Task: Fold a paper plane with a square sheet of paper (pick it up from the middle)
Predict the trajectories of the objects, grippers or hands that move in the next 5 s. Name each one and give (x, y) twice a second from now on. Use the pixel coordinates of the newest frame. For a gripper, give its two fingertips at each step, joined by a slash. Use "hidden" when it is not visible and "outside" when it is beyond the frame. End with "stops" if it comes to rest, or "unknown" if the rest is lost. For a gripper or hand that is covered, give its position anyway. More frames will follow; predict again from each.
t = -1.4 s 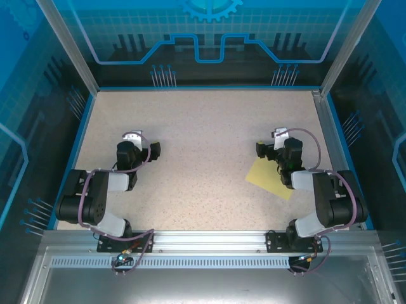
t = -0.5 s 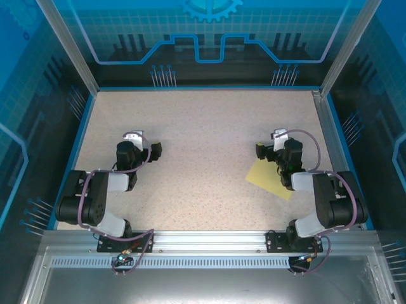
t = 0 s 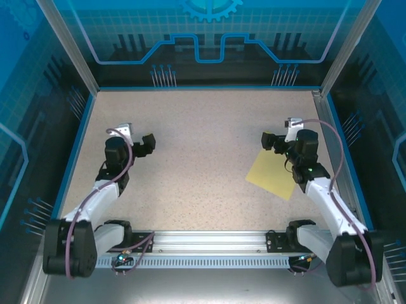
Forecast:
yellow square sheet of paper: (275, 172) (275, 172) (275, 172) (275, 172) (263, 170) (259, 169) (256, 168) (239, 167) (235, 167) (231, 168) (230, 168)
robot's left gripper: (128, 138)/(149, 135) (124, 148)/(141, 136) (158, 157)/(174, 149) (165, 158)/(181, 152) (164, 158)/(181, 152) (162, 156)/(179, 151) (157, 152)/(174, 148) (156, 154)/(174, 149) (160, 157)/(177, 152) (161, 158)/(178, 153) (167, 161)/(183, 156)
robot's right gripper: (267, 133)/(289, 133) (263, 160)/(279, 167) (256, 168)/(272, 174) (250, 171)/(266, 176) (227, 171)/(241, 170) (236, 157)/(251, 158) (232, 161)/(246, 161) (205, 172)/(217, 166) (223, 159)/(237, 160) (213, 165)/(226, 165) (229, 162)/(243, 164)

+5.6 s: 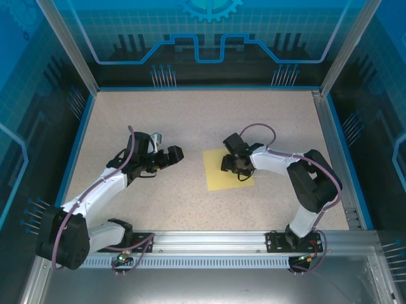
robot's left gripper: (166, 162)/(182, 155) (161, 159)/(177, 151) (165, 165)/(180, 158) (172, 170)/(188, 163) (173, 169)/(189, 162) (174, 166)/(190, 160) stops
robot's right gripper: (226, 167)/(240, 170) (222, 165)/(240, 166) (220, 167)/(239, 164) (217, 168)/(237, 165) (218, 172)/(238, 168) (219, 171)/(238, 168) (220, 171)/(236, 168) (217, 169)/(237, 166) (217, 170)/(237, 166) (219, 170)/(235, 166) (216, 166)/(237, 163)

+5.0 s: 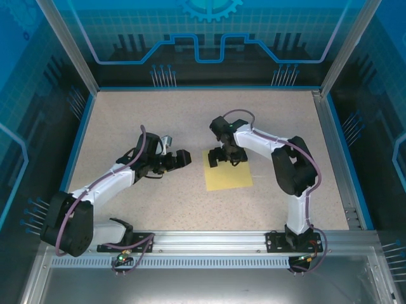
yellow square sheet of paper: (227, 168) (227, 168) (227, 168) (225, 166) (219, 161) (213, 160) (212, 166) (204, 170) (198, 171) stops
robot's left gripper: (174, 165)/(190, 160) (174, 165)/(190, 160) (174, 166)/(190, 160) (174, 166)/(190, 161) (174, 166)/(190, 160) (175, 164)/(191, 158) (181, 164)/(196, 159) (191, 168)/(203, 163) (187, 172)/(191, 171) (187, 173)/(190, 171) (179, 169)/(187, 164)
robot's right gripper: (216, 166)/(236, 162) (216, 172)/(236, 169) (220, 171)/(235, 168) (221, 167)/(226, 166) (216, 160)/(221, 161) (211, 155)/(216, 157) (224, 165)/(230, 168) (220, 167)/(227, 170) (211, 166)/(219, 169) (202, 167)/(211, 170) (202, 170)/(212, 173)

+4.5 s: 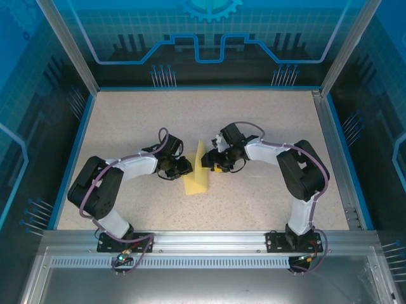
robot's left gripper: (187, 173)/(190, 171) (179, 169)/(187, 164) (192, 166)/(197, 162) (189, 164)/(189, 164) (184, 166)/(184, 166) (183, 170)/(186, 168) (181, 172)/(186, 167) (178, 175)/(183, 170) (183, 174)/(187, 171) (181, 170)/(187, 165) (182, 170)/(189, 165)
robot's right gripper: (202, 167)/(211, 170) (202, 170)/(212, 173) (201, 170)/(211, 173) (201, 168)/(210, 171) (199, 166)/(208, 170) (197, 167)/(204, 169) (197, 168)/(205, 170) (196, 168)/(204, 170) (193, 168)/(201, 171) (196, 170)/(201, 171) (204, 168)/(210, 170)

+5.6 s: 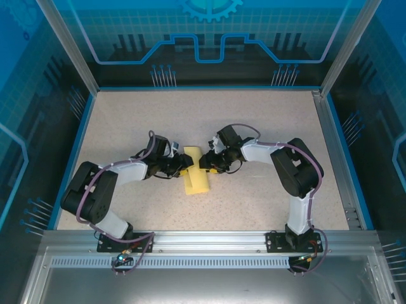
yellow square sheet of paper: (196, 170) (202, 168) (208, 166) stops
robot's left gripper: (190, 169)/(194, 165) (211, 158)/(212, 158) (214, 161)/(214, 161) (208, 162)/(209, 162) (206, 162)/(207, 161) (197, 164)/(203, 160) (186, 160)/(191, 158) (185, 161)/(190, 158) (191, 162)/(196, 160) (197, 165)/(199, 163) (197, 166)/(199, 164)
robot's right gripper: (199, 169)/(206, 171) (215, 163)/(222, 167) (219, 163)/(227, 168) (213, 170)/(221, 174) (212, 167)/(221, 171) (210, 167)/(219, 170) (207, 167)/(219, 170) stops

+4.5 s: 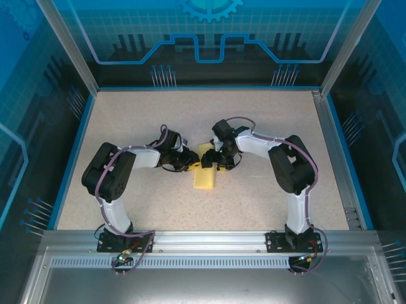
robot's left gripper: (197, 165)/(200, 163) (197, 166)/(199, 164) (197, 166)/(199, 164) (195, 162)/(198, 159) (186, 156)/(191, 153) (185, 157)/(190, 154) (185, 157)/(190, 154) (186, 157)/(190, 154) (187, 158)/(191, 155) (196, 157)/(196, 157) (201, 163)/(201, 163)

